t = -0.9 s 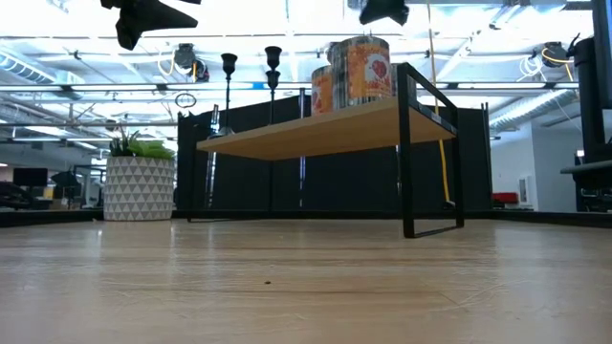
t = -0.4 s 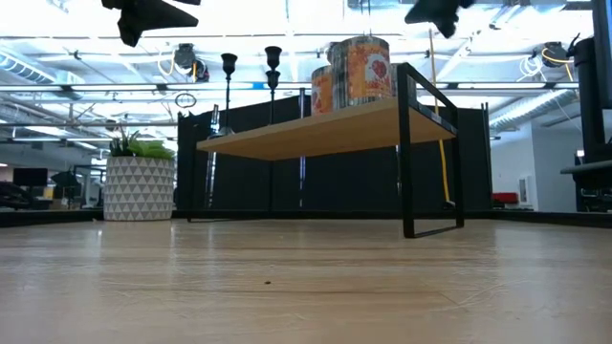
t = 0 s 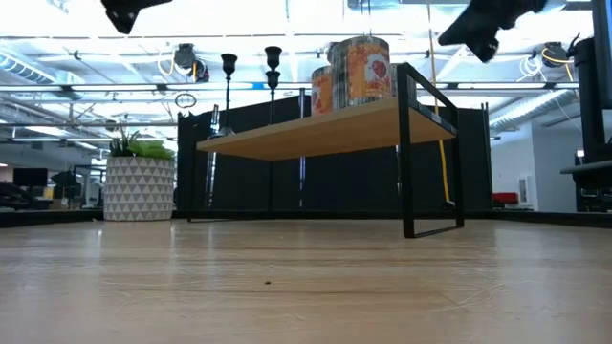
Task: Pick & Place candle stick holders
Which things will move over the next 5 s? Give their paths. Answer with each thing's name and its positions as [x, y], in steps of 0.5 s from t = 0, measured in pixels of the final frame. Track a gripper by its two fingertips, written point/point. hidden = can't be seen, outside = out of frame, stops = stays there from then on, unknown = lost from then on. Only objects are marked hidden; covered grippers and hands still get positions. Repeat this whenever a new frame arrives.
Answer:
robot's left gripper: outside [154, 23]/[138, 0] [143, 47]/[123, 25] [139, 55]/[118, 35] [138, 60]/[117, 41] [139, 61]/[118, 43] [145, 68]/[128, 51] stops
robot's right gripper: [439, 37]/[439, 38] [452, 49]/[452, 50] [454, 73]/[454, 74] [478, 80]/[478, 80] [481, 89]/[481, 90] [474, 103]/[473, 104] [472, 86]/[472, 87] [472, 72]/[472, 73] stops

